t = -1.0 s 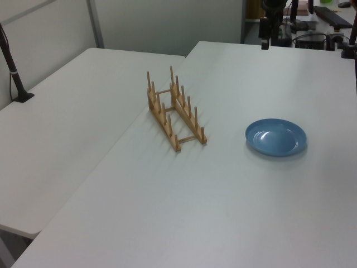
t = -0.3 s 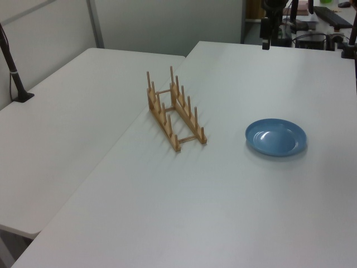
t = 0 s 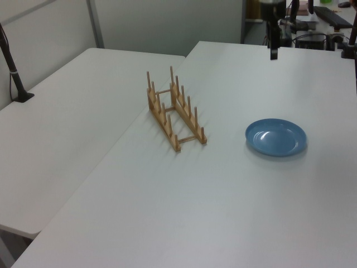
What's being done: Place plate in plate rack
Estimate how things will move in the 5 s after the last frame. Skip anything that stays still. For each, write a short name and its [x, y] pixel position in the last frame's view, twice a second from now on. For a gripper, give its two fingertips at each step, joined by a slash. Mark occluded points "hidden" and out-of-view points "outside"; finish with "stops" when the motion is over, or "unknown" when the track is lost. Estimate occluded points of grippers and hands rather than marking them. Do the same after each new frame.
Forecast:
blue plate: [276, 137] [276, 137] [276, 137] [271, 134] [257, 115] [230, 83] [195, 60] [176, 60] [170, 71] [169, 76] [168, 75]
gripper: [271, 48]/[273, 59] [267, 101]/[275, 108] [262, 123]/[265, 127] [259, 116]/[260, 116] [251, 99]/[251, 100] [233, 60]/[233, 61] [210, 40]/[209, 41] [194, 41]/[193, 41] [189, 54]/[188, 55] stops

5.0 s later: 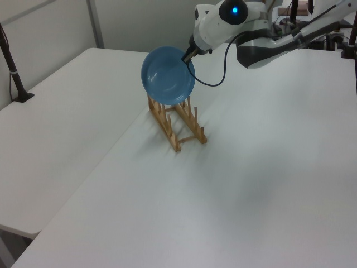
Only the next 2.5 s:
blue plate: [168, 75] [167, 72] [168, 72] [174, 85] [176, 88] [176, 88]
gripper: [187, 56]/[187, 57] [187, 52]/[187, 53] [188, 52]/[187, 52] [190, 60]/[187, 63] [195, 52]/[182, 68] [207, 53]/[192, 67]

